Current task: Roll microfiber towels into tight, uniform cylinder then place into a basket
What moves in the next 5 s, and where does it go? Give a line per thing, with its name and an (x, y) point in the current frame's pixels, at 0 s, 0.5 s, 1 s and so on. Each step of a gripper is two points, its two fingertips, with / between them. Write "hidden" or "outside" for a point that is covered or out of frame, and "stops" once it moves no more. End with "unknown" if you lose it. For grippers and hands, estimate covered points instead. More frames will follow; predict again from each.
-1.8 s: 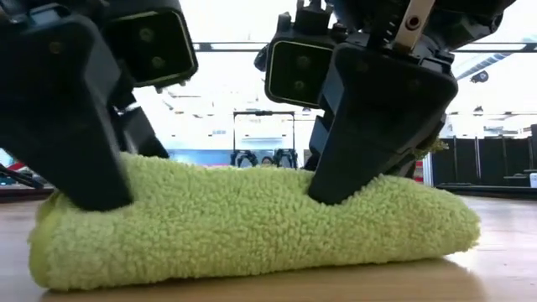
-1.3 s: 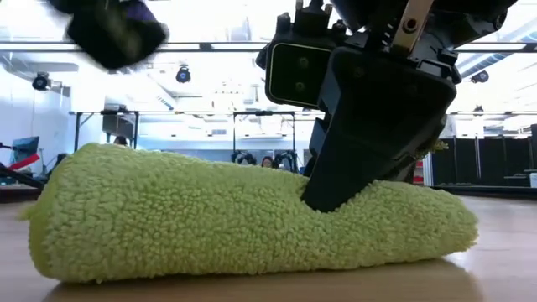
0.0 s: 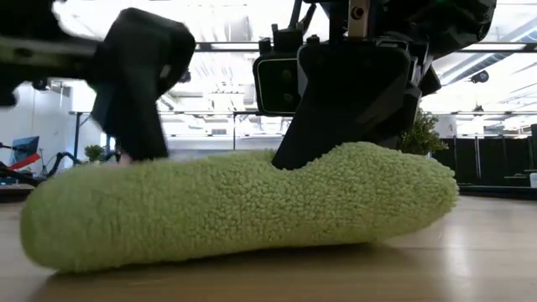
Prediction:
green microfiber towel: (239, 207) (247, 207) (247, 208) (243, 210) (234, 209) (227, 209) (193, 218) (185, 221) (178, 219) (167, 224) (158, 230)
robot's left gripper: (160, 165)/outside (182, 164)/(61, 207) (171, 186)/(43, 235) (171, 210)/(52, 264) (160, 206)/(29, 264) (132, 233)/(81, 256) (53, 265)/(51, 265) (22, 278)/(20, 278) (30, 245)/(29, 245) (45, 261)/(44, 260) (42, 266)/(41, 266)
robot's right gripper: (331, 245)/(331, 246) (324, 244)/(324, 244) (317, 244)/(317, 245) (309, 247)/(309, 247) (297, 249)/(297, 249) (296, 247)/(296, 248) (265, 211)/(267, 221) outside/(245, 29) (335, 107)/(273, 125) (316, 258)/(250, 214) (275, 278)/(237, 236)

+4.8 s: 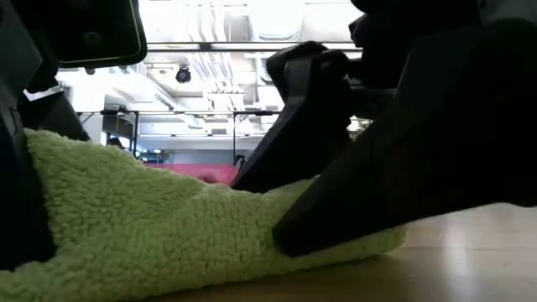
green microfiber towel: (159, 228) (158, 231) (166, 227) (169, 219) (167, 216) (166, 216) (164, 215) (151, 223) (148, 233) (151, 240) (134, 241)
robot's left gripper: (49, 262)/(48, 262) (11, 278)/(9, 277) outside (10, 17)/outside (75, 67)/outside (79, 224)/outside (72, 245)/outside outside outside outside outside
robot's right gripper: (263, 242)/(228, 202) (261, 265)/(257, 263) (287, 282)/(285, 283) (271, 281)/(269, 283) (241, 261)/(239, 265) (221, 237)/(221, 241) (211, 225)/(211, 230) (209, 227)/(212, 257) outside/(218, 20) (361, 91)/(277, 86) (273, 255)/(216, 189)

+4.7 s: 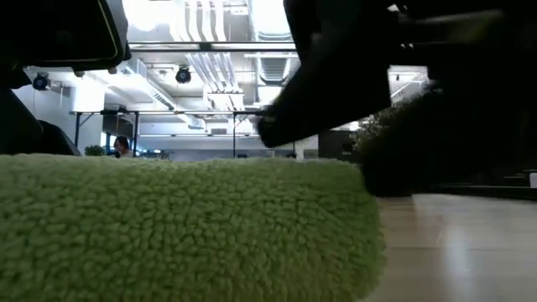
green microfiber towel: (151, 242) (122, 241) (117, 245) (133, 239) (141, 220) (149, 207) (155, 213) (155, 213) (149, 216) (143, 224) (143, 227)
robot's right gripper: (351, 192)/(264, 149) (184, 278)/(171, 211) outside outside outside (236, 296)/(237, 300) (232, 292)/(234, 298) (229, 288)/(231, 294) (204, 263)/(207, 270) (196, 265)/(199, 271) (192, 265)/(195, 271)

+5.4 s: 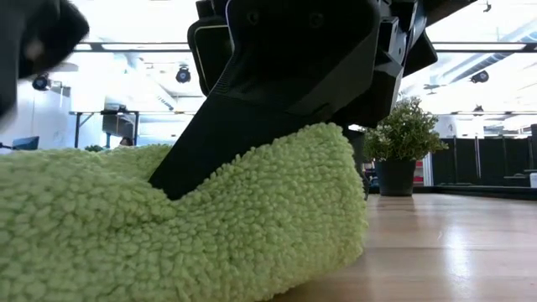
green microfiber towel: (143, 228) (144, 230) (144, 234) (143, 234) (129, 191) (139, 194) (136, 227) (120, 243) (126, 249) (168, 250) (195, 240)
robot's left gripper: (3, 93)/outside outside outside outside outside outside outside outside outside outside outside
robot's right gripper: (193, 267)/(197, 273) (194, 269)/(198, 275) (194, 270)/(198, 276) (191, 270)/(195, 276) (181, 100)/(184, 111) outside (266, 10)/(175, 46) (220, 226)/(168, 166) outside/(161, 272) outside outside

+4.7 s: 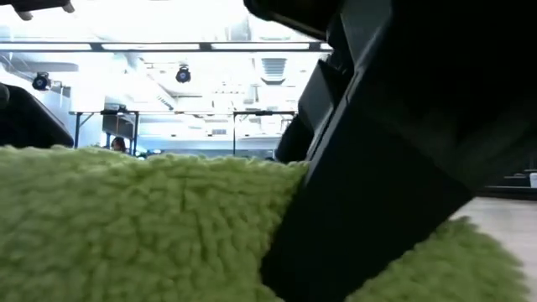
green microfiber towel: (189, 256) (195, 234) (187, 227) (198, 226) (225, 233) (244, 238) (245, 240) (242, 242) (239, 243) (230, 243) (248, 212)
robot's right gripper: outside outside outside outside outside outside outside outside outside outside (329, 239)/(315, 263)

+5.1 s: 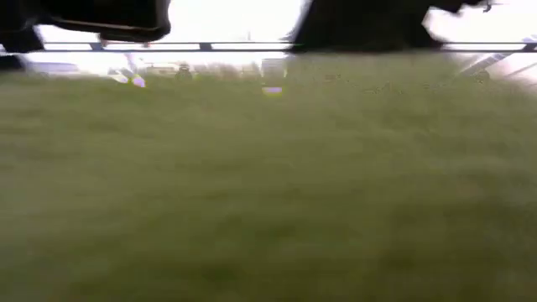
green microfiber towel: (252, 206) (133, 104) (152, 122) (185, 165) (187, 168) (195, 181) (211, 182) (210, 185) (210, 185) (210, 185) (182, 185)
pink plastic basket: hidden (171, 180) (171, 180) (171, 180) (171, 180) (177, 180) (195, 180) (195, 180) (195, 180) (195, 180) (174, 180)
dark rolled towel: hidden (208, 186) (208, 186) (208, 186) (208, 186) (215, 186) (234, 186) (234, 186) (234, 186) (234, 186) (208, 186)
robot's left gripper: outside (140, 109)/(141, 109) (151, 126)/(152, 126) (184, 171)/(185, 171) (185, 167)/(187, 167) (188, 192)/(190, 192) (208, 182)/(226, 180) (205, 149)/(229, 143) (187, 61)/(204, 45) (166, 41)/(180, 19) (166, 41)/(179, 18)
robot's right gripper: (290, 92)/(287, 136) outside outside outside/(305, 10) (328, 12)/(335, 20) (351, 29)/(357, 35) (350, 27)/(357, 34) (347, 34)/(355, 41) (284, 107)/(284, 107) (262, 164)/(262, 164) (235, 170)/(235, 170)

